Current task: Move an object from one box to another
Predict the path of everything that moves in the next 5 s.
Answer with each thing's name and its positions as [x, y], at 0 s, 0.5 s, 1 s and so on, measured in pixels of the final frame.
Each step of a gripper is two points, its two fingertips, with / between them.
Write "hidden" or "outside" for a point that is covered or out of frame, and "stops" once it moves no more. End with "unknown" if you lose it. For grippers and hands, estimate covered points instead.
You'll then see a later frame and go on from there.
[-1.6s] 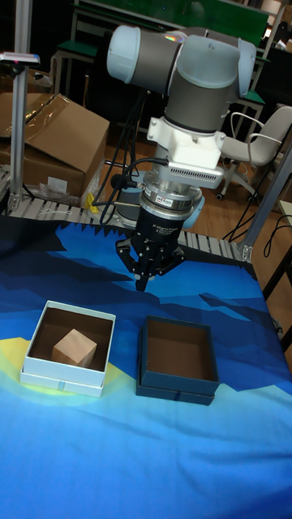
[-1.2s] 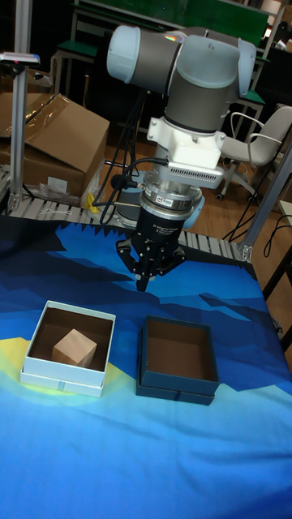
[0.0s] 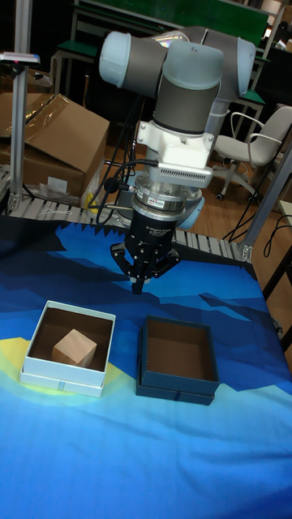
black two-finger gripper: [135, 293]/[139, 294] [133, 293]/[138, 293] [128, 294]/[132, 294] [122, 294]/[127, 295] [116, 295]/[121, 296] [100, 307]/[111, 305] [83, 320]/[101, 314] [68, 330]/[99, 318] [59, 340]/[100, 323] [57, 353]/[97, 332] [59, 359]/[96, 337]

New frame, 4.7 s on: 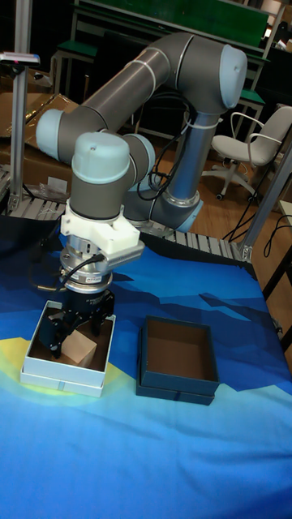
wooden block: [74, 352] [76, 352] [78, 352] [77, 345] [91, 328] [115, 306] [153, 315] [175, 327] [175, 341] [175, 352] [173, 353]
black two-finger gripper: [57, 358]/[96, 336] [60, 360]/[95, 338] [64, 361]/[95, 340] [62, 353]/[95, 332] [76, 334]/[110, 318] [100, 308]/[135, 301] [136, 316]/[172, 314] [158, 326]/[194, 328] [158, 340]/[194, 341] [158, 350]/[194, 351] [156, 347]/[195, 349]

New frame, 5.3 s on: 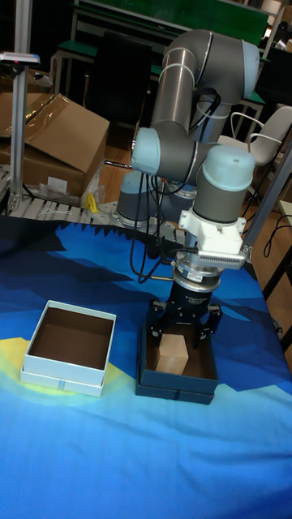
black two-finger gripper: [156, 346]/[195, 348] [155, 331]/[185, 332] [142, 321]/[162, 322] [126, 312]/[135, 313] [116, 315]/[121, 316] [110, 327]/[115, 327] [111, 311]/[115, 312] [112, 296]/[116, 296] [112, 296]/[117, 297] [97, 261]/[101, 262] [81, 226]/[86, 227]

